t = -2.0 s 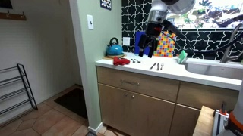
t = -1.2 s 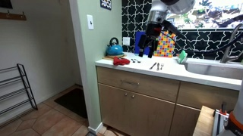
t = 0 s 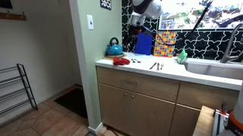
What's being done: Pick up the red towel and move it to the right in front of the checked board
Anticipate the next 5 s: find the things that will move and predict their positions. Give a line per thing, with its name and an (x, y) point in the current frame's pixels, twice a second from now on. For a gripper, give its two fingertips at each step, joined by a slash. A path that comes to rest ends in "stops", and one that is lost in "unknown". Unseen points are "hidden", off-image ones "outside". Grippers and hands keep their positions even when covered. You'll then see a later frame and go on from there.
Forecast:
gripper: (131, 51)/(125, 52) (133, 48)/(128, 50) (133, 48)/(128, 50) (133, 48)/(128, 51) (132, 51)/(128, 54) (131, 53)/(128, 56) (130, 55)/(127, 58) (128, 57)/(126, 60) (125, 59)/(125, 62) (124, 59)/(123, 61) (123, 60)/(123, 61)

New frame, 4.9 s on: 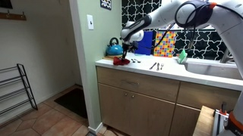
red towel: (121, 61) (121, 61) (121, 60) (121, 59) (121, 58) (120, 57) (118, 56) (115, 55) (122, 50) (130, 46) (138, 45)
gripper: (124, 60)/(123, 61) (123, 60)/(123, 60) (123, 57)/(123, 58) (123, 55)/(122, 55) (121, 52)/(120, 53) (119, 50)/(118, 50) (119, 49)/(118, 49) (117, 48)/(117, 48) (120, 43)/(120, 43) (134, 35)/(133, 35) (143, 35)/(143, 35)

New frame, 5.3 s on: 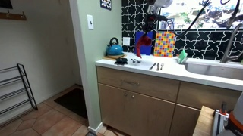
red towel: (143, 44) (146, 44) (151, 44) (154, 45) (156, 48) (159, 54) (162, 57) stops
gripper: (145, 37)/(144, 37) (148, 37)/(147, 37) (155, 36)/(155, 36) (159, 38)/(159, 38) (159, 40)/(159, 39) (163, 50)/(163, 50) (167, 56)/(166, 56) (166, 58)/(166, 58) (162, 59)/(161, 59) (161, 53)/(156, 53) (159, 45)/(150, 46)

